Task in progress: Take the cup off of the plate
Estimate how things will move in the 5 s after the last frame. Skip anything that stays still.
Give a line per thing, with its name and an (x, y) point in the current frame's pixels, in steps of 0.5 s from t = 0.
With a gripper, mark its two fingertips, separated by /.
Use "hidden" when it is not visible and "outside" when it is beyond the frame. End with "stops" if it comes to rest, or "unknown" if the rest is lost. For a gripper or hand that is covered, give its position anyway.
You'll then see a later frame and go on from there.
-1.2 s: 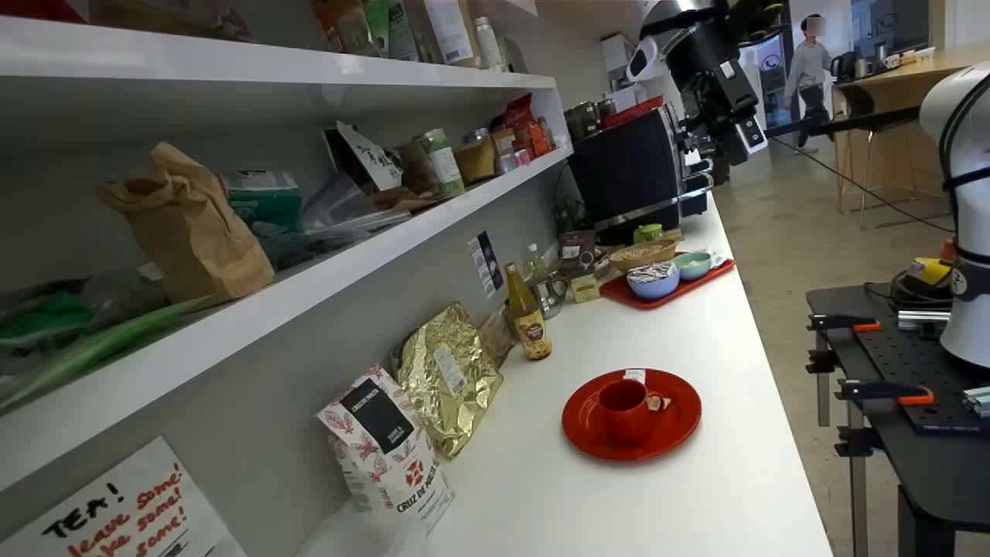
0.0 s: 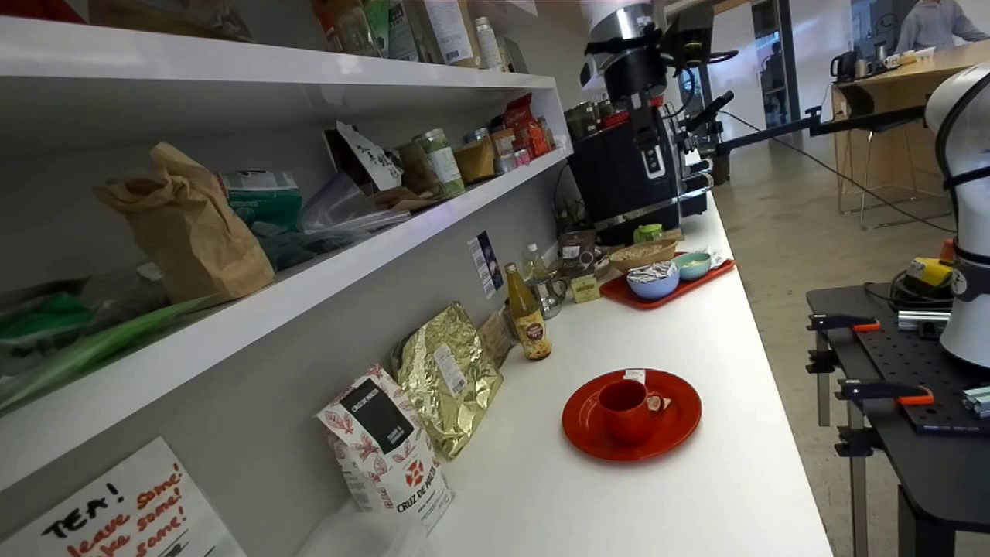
gripper: (662, 183)/(656, 181) (685, 275)/(681, 292) (681, 282)/(674, 299) (652, 283)/(636, 300) (670, 308)/(654, 332) (653, 316)/(632, 340) (634, 332)/(606, 357) (643, 348)/(615, 375) (652, 356)/(624, 384) stops

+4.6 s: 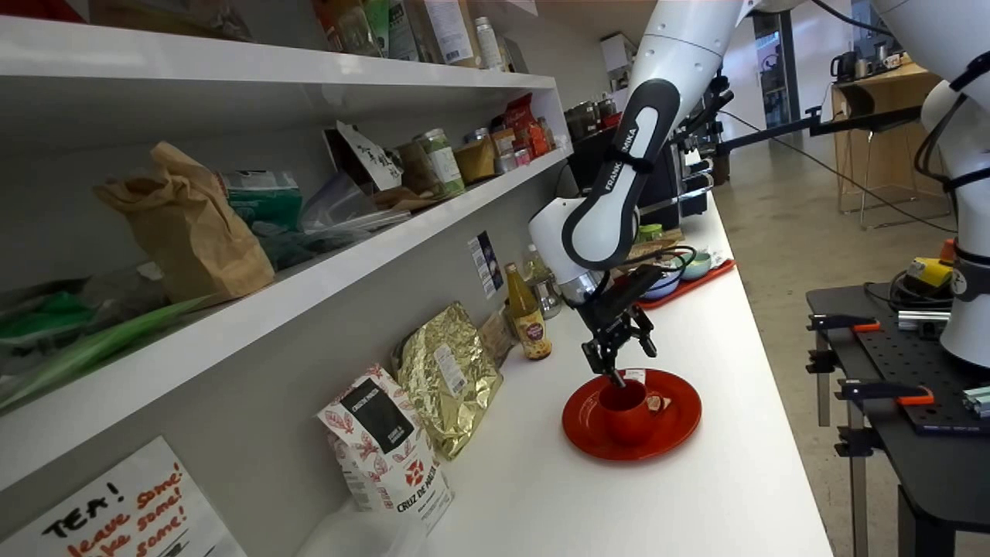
red cup: (628, 412) (628, 412) (628, 412) (621, 410) (609, 406) (598, 418) (589, 441) (592, 467) (609, 496) (625, 526) (647, 551)
gripper: (651, 357)/(623, 385) (651, 361)/(622, 389) (649, 373)/(624, 397) (639, 386)/(630, 394) (630, 387)/(628, 389) (601, 376)/(598, 378) (583, 395)/(580, 398) (616, 449)/(614, 452) (624, 479)/(623, 483) (633, 491)/(632, 495) (656, 513)/(655, 518)

